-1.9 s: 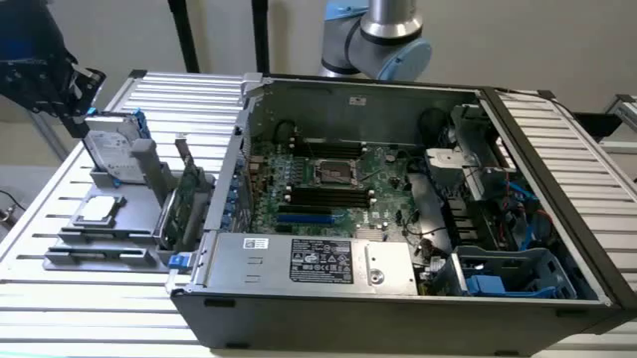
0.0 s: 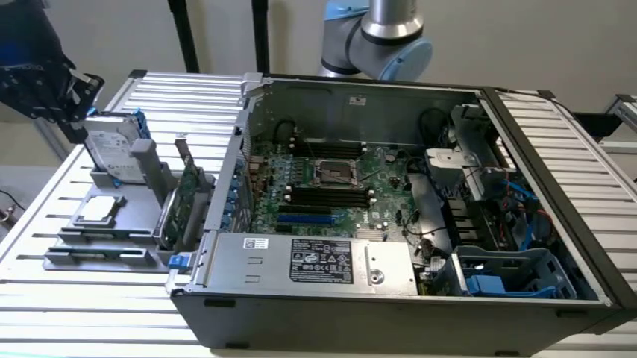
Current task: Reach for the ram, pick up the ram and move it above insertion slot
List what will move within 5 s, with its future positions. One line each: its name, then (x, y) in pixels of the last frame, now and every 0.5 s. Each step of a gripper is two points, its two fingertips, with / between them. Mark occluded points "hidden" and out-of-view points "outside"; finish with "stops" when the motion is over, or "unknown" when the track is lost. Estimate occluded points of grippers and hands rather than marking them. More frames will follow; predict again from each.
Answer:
gripper: (81, 139)/(80, 139) (77, 149)/(76, 149) (73, 159)/(72, 159) (69, 169)/(68, 169) (66, 178)/(66, 178) (65, 186)/(65, 186) (66, 188)/(66, 188) stops

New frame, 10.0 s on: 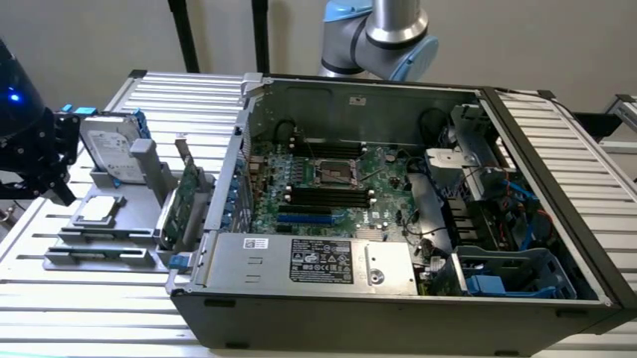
gripper: (67, 201)/(66, 201) (68, 202)/(67, 202) (69, 201)/(67, 203) (73, 196)/(63, 210) (78, 199)/(65, 216) (81, 204)/(68, 221) (84, 208)/(72, 225) (87, 213)/(75, 230) (89, 217)/(78, 234) (92, 222)/(81, 239) (94, 226)/(84, 243)

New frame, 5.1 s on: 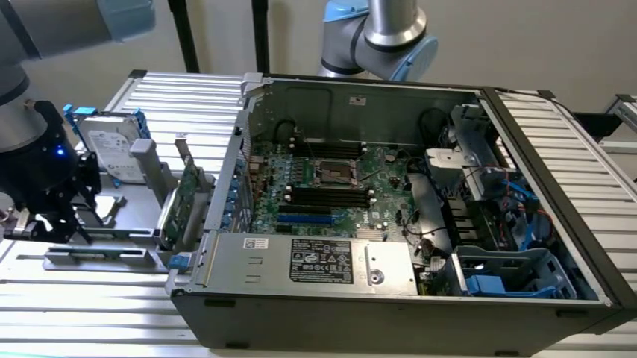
gripper: (95, 227)/(85, 244) (97, 231)/(88, 248) (99, 234)/(90, 251) (100, 238)/(91, 255) (100, 242)/(92, 258) (101, 245)/(93, 262) stops

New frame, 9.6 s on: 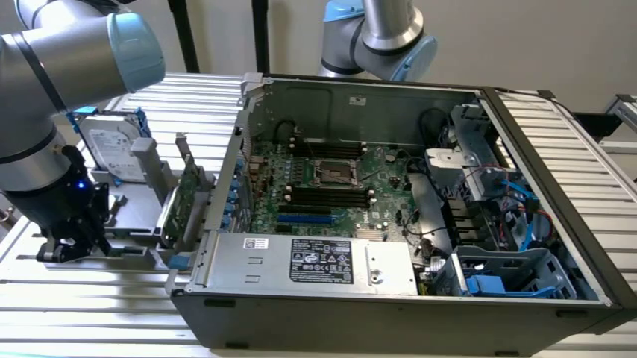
green RAM stick: (98, 252) (95, 249) (92, 246) (90, 244) (85, 237) (80, 230) (79, 220) (80, 209) (83, 198) (87, 185) (92, 172)
gripper: (102, 253)/(101, 255) (100, 251)/(99, 253) (98, 249)/(97, 250) (96, 245)/(95, 247) (91, 239)/(90, 241) (86, 230)/(85, 231) (84, 219)/(83, 221) (84, 208)/(83, 210) (88, 196)/(87, 198) (95, 183)/(94, 185) (103, 168)/(101, 170)

